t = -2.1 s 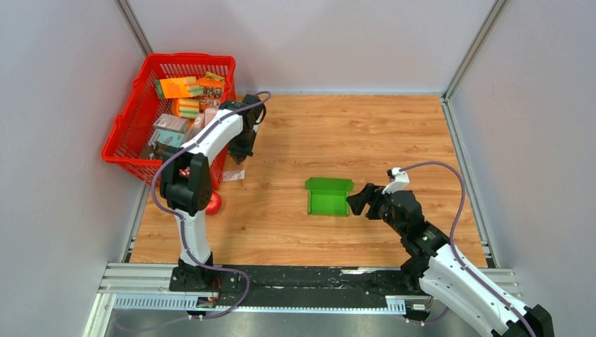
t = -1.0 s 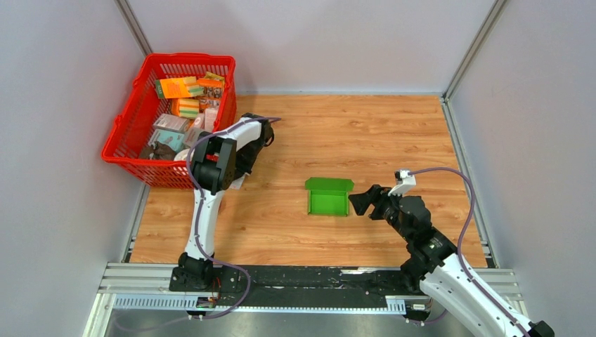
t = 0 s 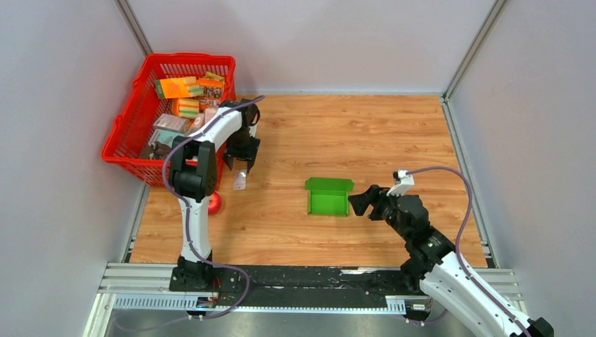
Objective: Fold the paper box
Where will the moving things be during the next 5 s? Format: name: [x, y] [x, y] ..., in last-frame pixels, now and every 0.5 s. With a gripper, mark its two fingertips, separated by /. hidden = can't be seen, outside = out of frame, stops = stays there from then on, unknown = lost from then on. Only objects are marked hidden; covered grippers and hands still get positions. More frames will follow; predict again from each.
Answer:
small clear plastic bag: [240, 180] [241, 180] [239, 180] [237, 179] [237, 179] [250, 185] [255, 185] [254, 185] [254, 184] [253, 180] [270, 171]
robot's left gripper: [233, 170]/[249, 172] [237, 178]/[250, 180] [241, 187]/[241, 187] [234, 161]/[234, 161] [233, 166]/[233, 166] [243, 188]/[243, 188] [252, 185]/[254, 186] [244, 179]/[258, 175] [247, 188]/[259, 180] [254, 184]/[255, 183] [261, 174]/[261, 174]

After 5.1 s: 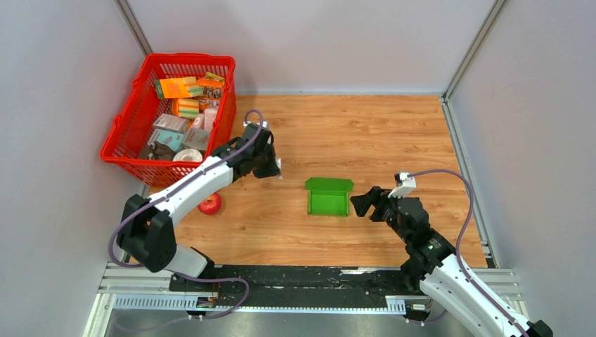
small clear plastic bag: [277, 168] [326, 212] [324, 209] stops
robot's left gripper: [280, 173]/[280, 173] [331, 211]/[331, 211] [329, 205]/[333, 207] [309, 196]/[316, 200] [277, 198]/[285, 202] [264, 215]/[274, 218] [261, 214]/[271, 217] [264, 208]/[278, 214] [294, 185]/[304, 192] [300, 182]/[309, 190] [306, 184]/[308, 185]
robot's right gripper: [352, 198]/[369, 199] [355, 198]/[373, 199] [357, 197]/[375, 199] [355, 198]/[372, 200] [332, 211]/[336, 210] [320, 207]/[320, 207] [321, 206]/[321, 206] [326, 197]/[330, 196] [350, 191]/[365, 190] [345, 188]/[358, 185] [346, 183]/[354, 182]

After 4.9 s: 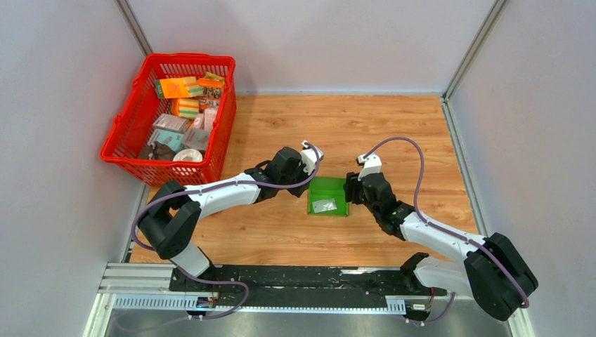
green paper box: [329, 196] [329, 196] [327, 194] [320, 191] [316, 190] [314, 194] [315, 200] [316, 206] stops
small clear plastic bag: [324, 205] [324, 205] [322, 203] [317, 199] [312, 199] hidden [313, 204] [315, 207] [314, 206] hidden hidden
robot's left gripper: [305, 183]/[308, 186] [307, 185]/[307, 185] [310, 183]/[312, 184] [305, 177]/[305, 177] [298, 178]/[298, 178] [299, 183]/[299, 183] [299, 189]/[299, 189] [298, 195]/[298, 195] [296, 196]/[296, 196] [293, 198]/[293, 198] [290, 199]/[290, 199]
robot's right gripper: [345, 185]/[357, 183] [349, 184]/[352, 184] [348, 185]/[348, 185] [343, 183]/[343, 183] [335, 179]/[335, 179] [334, 186]/[334, 186] [334, 195]/[334, 195] [334, 205]/[342, 206] [327, 220]/[350, 220] [323, 195]/[333, 213] [317, 192]/[322, 204]

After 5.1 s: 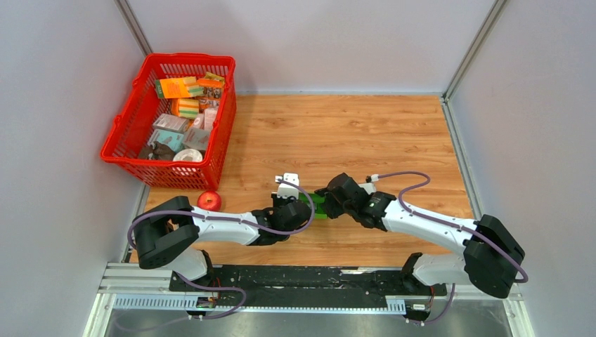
robot's left gripper: [290, 199]/[290, 199] [290, 200]/[290, 200] [280, 223]/[286, 225] [286, 207]/[287, 207] [301, 213]/[301, 213] [300, 217]/[300, 217] [301, 189]/[301, 189] [301, 195]/[301, 195] [301, 197]/[301, 197] [301, 199]/[301, 199] [290, 195]/[296, 196]
robot's right gripper: [317, 191]/[321, 202] [315, 190]/[315, 191] [314, 200]/[314, 201] [317, 201]/[321, 209] [320, 213]/[333, 213] [305, 194]/[308, 194] [307, 200]/[310, 200] [309, 206]/[312, 206] [320, 208]/[326, 210] [323, 208]/[330, 212] [322, 207]/[325, 209]

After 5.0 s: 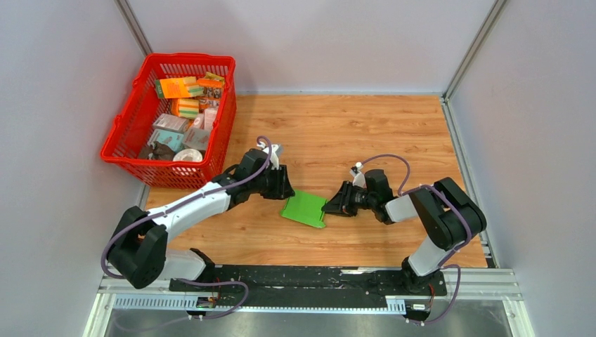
green paper box: [304, 209] [305, 208] [306, 207] [306, 207] [307, 206] [308, 206] [309, 208] [310, 207] [322, 205] [317, 215] [311, 228]
robot's left gripper: [285, 192]/[293, 193] [286, 198]/[294, 198] [286, 202]/[295, 201] [297, 204]/[304, 202] [301, 203]/[305, 201] [299, 208]/[302, 205] [302, 207]/[304, 204] [302, 206]/[304, 203] [292, 203]/[297, 195] [261, 186]/[271, 184] [260, 212]/[267, 212]
robot's right gripper: [323, 207]/[325, 208] [325, 207]/[327, 208] [326, 207]/[327, 208] [326, 207]/[327, 208] [329, 201]/[342, 207] [291, 224]/[311, 206] [301, 220]/[313, 205] [306, 212]/[313, 205] [317, 206]/[321, 203] [312, 210]/[317, 205] [302, 228]/[306, 223]

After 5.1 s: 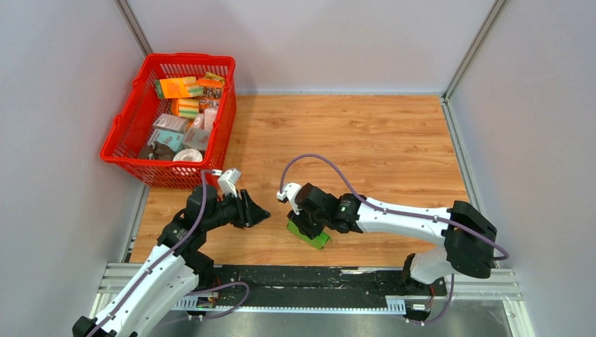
robot's left gripper: [263, 213]/[270, 213] [277, 212]/[283, 214] [285, 209]/[290, 211] [291, 209]/[292, 209] [291, 208]/[291, 208] [291, 207]/[291, 207] [291, 206]/[291, 206] [292, 210]/[292, 210] [293, 213]/[293, 213] [287, 217]/[287, 217] [282, 224]/[282, 224]

